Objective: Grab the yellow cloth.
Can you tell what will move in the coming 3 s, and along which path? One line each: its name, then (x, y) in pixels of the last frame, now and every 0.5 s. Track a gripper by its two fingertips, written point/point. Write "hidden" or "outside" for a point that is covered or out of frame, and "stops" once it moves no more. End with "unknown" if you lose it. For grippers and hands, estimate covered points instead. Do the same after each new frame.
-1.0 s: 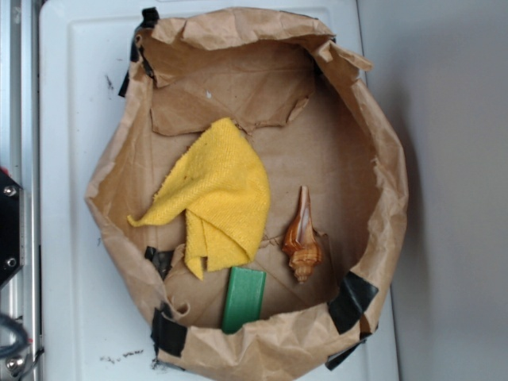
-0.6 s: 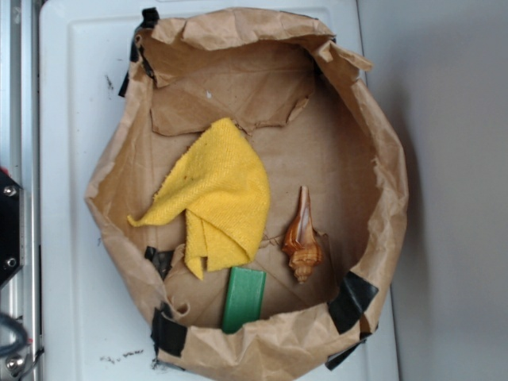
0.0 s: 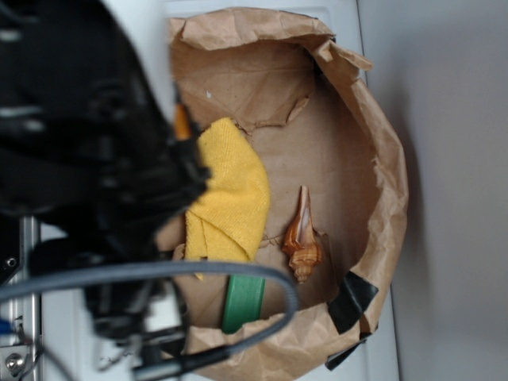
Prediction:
black robot gripper: (157, 226)/(146, 167) (239, 208)/(230, 147) (255, 205)/(247, 143) (239, 205)/(229, 144) (233, 207)/(224, 155) (240, 208)/(237, 176) (240, 198)/(239, 185)

